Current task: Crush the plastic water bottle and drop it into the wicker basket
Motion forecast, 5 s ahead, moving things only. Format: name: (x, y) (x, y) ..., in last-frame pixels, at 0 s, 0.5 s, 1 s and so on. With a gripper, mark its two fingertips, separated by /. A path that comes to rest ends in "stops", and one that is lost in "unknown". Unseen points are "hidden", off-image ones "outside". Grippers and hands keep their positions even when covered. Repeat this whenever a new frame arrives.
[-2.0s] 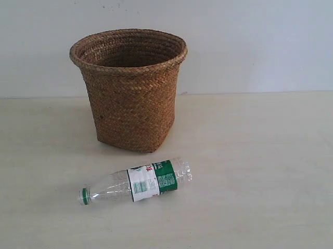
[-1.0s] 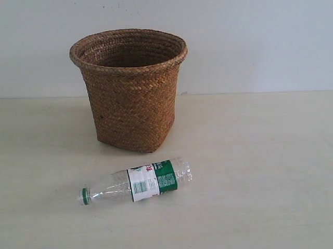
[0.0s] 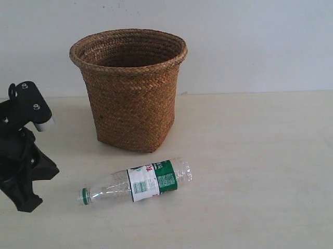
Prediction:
clear plastic water bottle with green and white label: (138, 183) (138, 183) (138, 182) (138, 182) (138, 182) (138, 182) (139, 185) (138, 192) stops
robot's left gripper: (53, 170)/(54, 172) (73, 195)/(73, 201) (88, 179)/(91, 206) (90, 186)/(92, 213) (91, 181)/(94, 207) (91, 188)/(93, 214) (92, 190)/(93, 208) (90, 193)/(89, 212) (91, 191)/(89, 210) (90, 193)/(88, 212) (91, 190)/(89, 209)
robot's right gripper: outside outside outside outside outside outside outside outside outside outside (291, 111)/(291, 111)

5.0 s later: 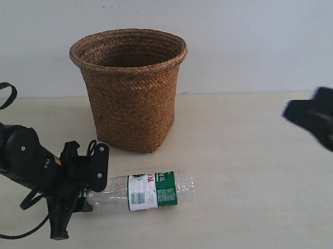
robot's right gripper: (291, 111)/(291, 111) (193, 136)/(193, 136) (165, 165)/(165, 165) (166, 175)/(166, 175) (163, 184)/(163, 184) (163, 190)/(163, 190) (161, 189)/(161, 189) (146, 165)/(146, 165) (149, 186)/(149, 186) (149, 191)/(149, 191) (150, 196)/(150, 196)

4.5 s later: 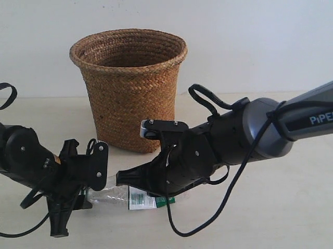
clear plastic water bottle with green and white label: (139, 192) (139, 192) (139, 191) (139, 191) (139, 191) (140, 188) (140, 184) stops
robot's left gripper: (92, 187)/(90, 206) (92, 187)/(90, 206) (92, 187)/(90, 206) (92, 188)/(90, 206) (92, 188)/(90, 206) (92, 187)/(90, 206) (94, 181)/(92, 200) stops
robot's right gripper: (149, 191)/(149, 191) (150, 196)/(150, 196) (150, 183)/(150, 183) (187, 105)/(187, 105) (245, 103)/(245, 103) (262, 71)/(262, 71) outside outside outside outside outside

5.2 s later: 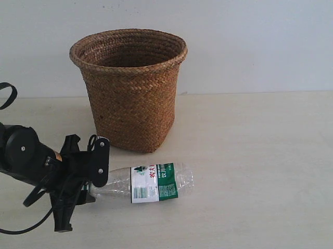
clear plastic water bottle with green and white label: (140, 184) (140, 185) (140, 186) (140, 186) (140, 186) (140, 188) (140, 189) (144, 187) (138, 155) (114, 79) hidden
robot's left gripper: (94, 181)/(92, 200) (94, 181)/(92, 200) (93, 182)/(92, 200) (93, 184)/(92, 202) (93, 184)/(91, 203) (93, 184)/(91, 203) (92, 188)/(90, 206) (88, 171)/(86, 192) (63, 151)/(61, 174) (47, 90)/(50, 111) (82, 111)/(84, 130)

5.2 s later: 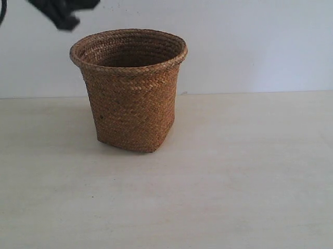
robot's left gripper: outside (29, 19)/(63, 63) (36, 118)/(40, 121) (59, 183)/(61, 184) (51, 183)/(53, 184) outside outside outside outside stops

